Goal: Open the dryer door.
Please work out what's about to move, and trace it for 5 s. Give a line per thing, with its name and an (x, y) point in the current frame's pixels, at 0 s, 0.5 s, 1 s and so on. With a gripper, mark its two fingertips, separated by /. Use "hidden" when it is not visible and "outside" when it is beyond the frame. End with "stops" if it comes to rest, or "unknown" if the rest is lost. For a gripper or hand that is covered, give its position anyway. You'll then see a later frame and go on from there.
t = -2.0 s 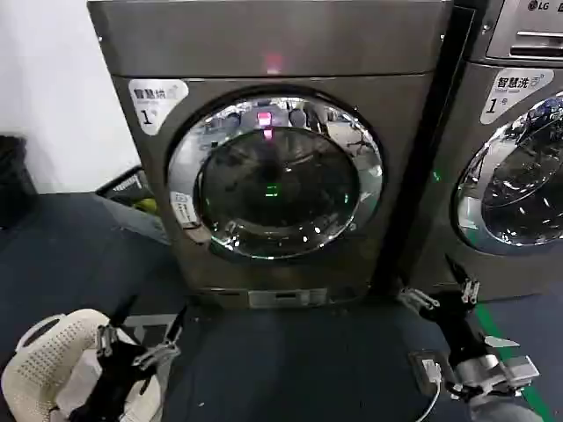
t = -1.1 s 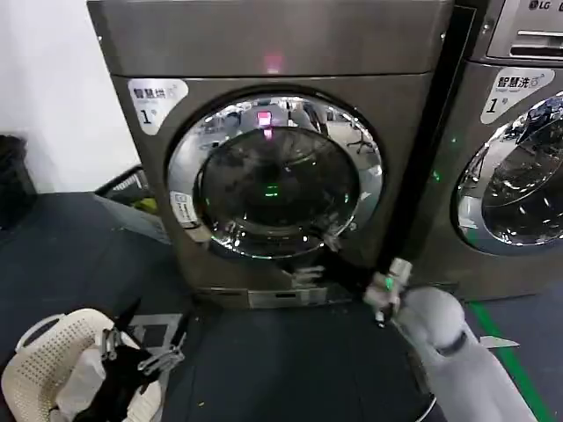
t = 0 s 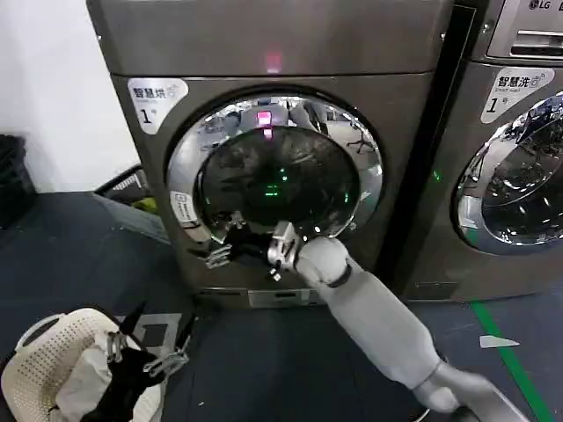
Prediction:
round chrome-rimmed dryer door: (275, 178) (275, 178) (275, 179) (273, 187) (273, 199) (276, 213) (281, 224) (284, 230) (295, 239) (337, 253) (398, 268)
left gripper: (145, 302)/(194, 313) (147, 303)/(196, 314) (148, 303)/(197, 315) (133, 296)/(178, 309) (110, 285)/(153, 298) (108, 269)/(148, 285) (132, 248)/(166, 272) (175, 237)/(199, 271) (219, 244)/(235, 285) (271, 258)/(286, 303) (332, 272)/(348, 320)
right gripper: (187, 251)/(211, 214) (180, 244)/(202, 209) (177, 250)/(198, 212) (181, 272)/(197, 228) (192, 304)/(201, 253) (210, 335)/(212, 277) (237, 354)/(232, 293) (269, 345)/(262, 285) (317, 301)/(318, 249) outside outside

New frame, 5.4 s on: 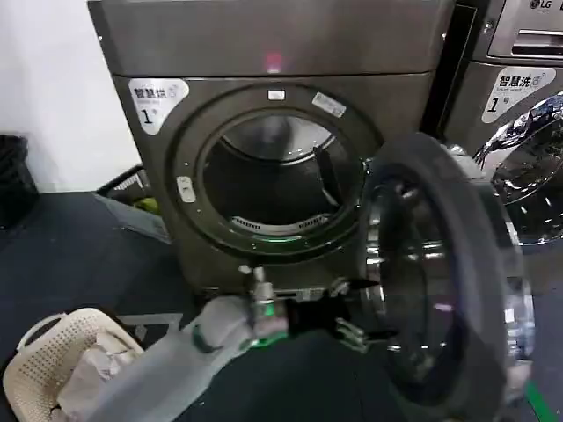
round chrome-rimmed dryer door: (446, 280) (490, 255) (499, 228) (495, 212) stops
left gripper: (380, 283)/(398, 333) (435, 256)/(461, 301) (457, 234)/(488, 277) (447, 221)/(476, 261) (447, 226)/(474, 270) (451, 235)/(476, 284) (365, 253)/(384, 304) (257, 274)/(267, 325) (159, 305)/(160, 354) (85, 338)/(71, 387) (48, 345)/(29, 394)

